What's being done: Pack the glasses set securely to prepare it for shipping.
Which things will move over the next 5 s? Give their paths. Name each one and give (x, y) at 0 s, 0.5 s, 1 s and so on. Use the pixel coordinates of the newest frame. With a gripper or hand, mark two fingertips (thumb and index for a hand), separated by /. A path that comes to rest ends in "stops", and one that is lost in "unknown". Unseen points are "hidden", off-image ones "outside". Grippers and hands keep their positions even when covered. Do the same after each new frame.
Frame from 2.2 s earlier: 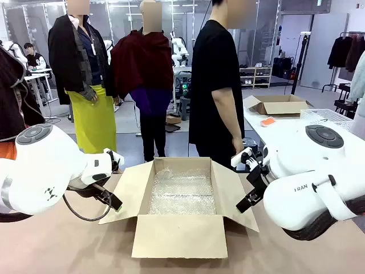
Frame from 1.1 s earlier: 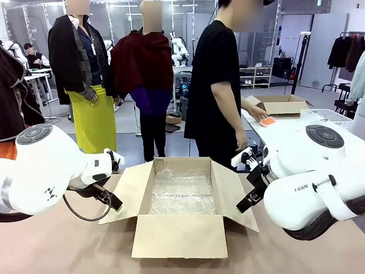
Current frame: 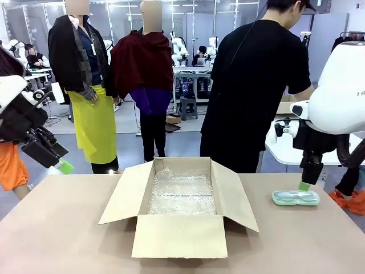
green glasses case: (295, 198) (295, 198) (295, 198) (295, 198) (295, 198) (295, 198) (296, 196) (296, 178) (280, 154) (223, 157) (193, 166)
pink glasses case: hidden hidden (268, 101) (263, 96) (258, 94) (258, 93) (260, 98) (258, 110) (252, 127) (270, 163) (284, 183)
hand on the left: outside outside (270, 94)/(271, 99) (267, 90)/(270, 95) (257, 95)/(260, 101) (257, 96)/(258, 102) (261, 101)/(262, 107) (258, 111)/(260, 117) (253, 124)/(254, 130) (262, 164)/(273, 164) (262, 181)/(275, 179)
hand on the right: outside outside (259, 100)/(265, 104) (255, 97)/(262, 101) (255, 90)/(262, 91) (255, 87)/(261, 86) (257, 91)/(264, 91) (258, 103)/(263, 105) (256, 112)/(261, 114) (257, 123)/(265, 122) (258, 120)/(266, 119)
robot's right gripper: (303, 169)/(302, 188) (296, 172)/(301, 191) (297, 183)/(306, 197) (292, 185)/(300, 198) (287, 191)/(294, 205) (288, 197)/(294, 209) (288, 197)/(291, 205) (290, 176)/(295, 185) (277, 155)/(281, 163) (209, 157)/(208, 164) (185, 168)/(183, 176)

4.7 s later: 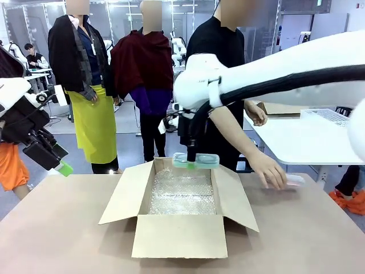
green glasses case: (196, 160) (191, 170) (185, 179) (181, 187) stops
pink glasses case: (284, 181) (285, 184) (286, 187) stops
hand on the left: (268, 187)/(286, 183) (259, 177)/(268, 176) (249, 166)/(250, 169) (249, 156)/(244, 161) outside outside (266, 138)/(265, 144) (273, 122)/(270, 130) outside (297, 140)/(304, 138) (297, 142)/(305, 141)
hand on the right: (257, 123)/(265, 122) (259, 117)/(266, 118) (261, 111)/(267, 113) (261, 106)/(265, 110) outside outside (254, 122)/(259, 125) (255, 102)/(261, 103) (263, 96)/(269, 96) (282, 112)/(287, 114) (285, 113)/(291, 114)
robot's right gripper: (192, 161)/(191, 169) (182, 176)/(181, 184) (179, 182)/(177, 192) (179, 180)/(176, 190) (180, 180)/(177, 191) (180, 180)/(177, 191) (186, 163)/(184, 173) (208, 151)/(203, 160) (266, 156)/(252, 161) (314, 176)/(292, 176) (318, 180)/(294, 180)

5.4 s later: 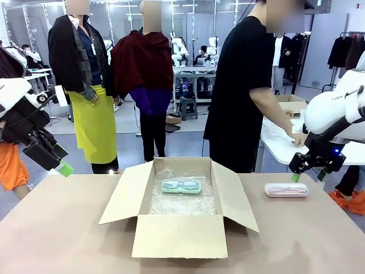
pink glasses case: (286, 190) (286, 190) (286, 190) (286, 190) (286, 190) (286, 190) (286, 190) (286, 190) (286, 190) (286, 190) (288, 180)
brown cardboard box: (278, 106) (276, 106) (272, 106) (269, 106) (269, 102) (273, 111) (277, 118) (280, 119) stops
clear bubble wrap sheet: (282, 131) (280, 131) (277, 129) (287, 106) (303, 83) (302, 77) (292, 75) (286, 81) (287, 98) (281, 110) (275, 112)
hand on the left: (297, 143)/(305, 143) (289, 142)/(296, 144) (287, 135)/(291, 139) (304, 91)/(308, 93) (315, 61)/(318, 59) (309, 56)/(313, 52) (292, 55)/(296, 52) (287, 65)/(292, 63) (311, 93)/(317, 90) (296, 112)/(302, 111) (280, 120)/(286, 121)
hand on the right: (287, 114)/(293, 114) outside outside (253, 102)/(257, 106) (254, 95)/(258, 98) (257, 102)/(263, 102) (266, 102)/(272, 105) (269, 93)/(277, 100) (261, 96)/(266, 96) outside (278, 100)/(285, 102)
robot's right gripper: (319, 180)/(294, 180) (311, 172)/(289, 172) (307, 166)/(286, 167) (304, 163)/(295, 171) (290, 161)/(299, 171) (288, 160)/(298, 172) (286, 171)/(295, 182) (284, 181)/(293, 193) (282, 186)/(291, 199) (283, 190)/(288, 197) (284, 185)/(290, 194)

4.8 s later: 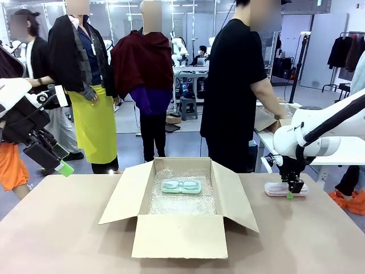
pink glasses case: (286, 189) (291, 166) (275, 151) (233, 147) (204, 161) (193, 170) (186, 187) (185, 195) (186, 201) stops
hand on the left: (281, 118)/(286, 119) (279, 123)/(285, 124) outside (279, 120)/(286, 120) (277, 118)/(283, 118) (268, 118)/(274, 117) outside outside outside outside outside
hand on the right: (278, 100)/(285, 102) outside outside outside (268, 103)/(273, 104) outside outside outside outside outside outside
robot's right gripper: (284, 190)/(288, 196) (287, 167)/(293, 176) (275, 151)/(280, 160) (231, 147)/(235, 156) (203, 160)/(205, 169) (194, 168)/(195, 177) (185, 188)/(186, 197) (187, 199)/(187, 209) (187, 199)/(188, 213) stops

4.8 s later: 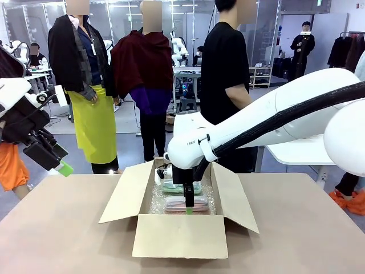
hand on the right: outside outside outside outside outside outside outside (261, 107)/(266, 108) (271, 101)/(277, 99) (276, 107)/(280, 105) (279, 111)/(282, 110)
robot's right gripper: (187, 198)/(188, 212) (187, 198)/(189, 212) (187, 198)/(189, 212) (189, 188)/(190, 202) (207, 161)/(204, 175) (255, 165)/(244, 174) (301, 174)/(285, 179) (312, 171)/(295, 174) stops

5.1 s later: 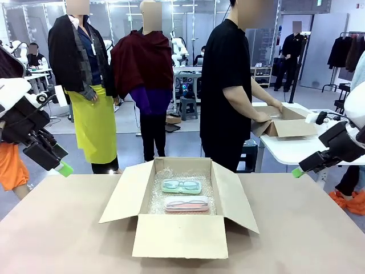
robot's left gripper: (69, 174)/(66, 157) (69, 174)/(66, 157) (73, 172)/(68, 162) (83, 162)/(75, 168) (88, 168)/(84, 181) (92, 170)/(88, 184) (95, 174)/(91, 188) (106, 181)/(102, 196) (118, 184)/(115, 200) (123, 188)/(123, 191) (120, 187)/(120, 189)

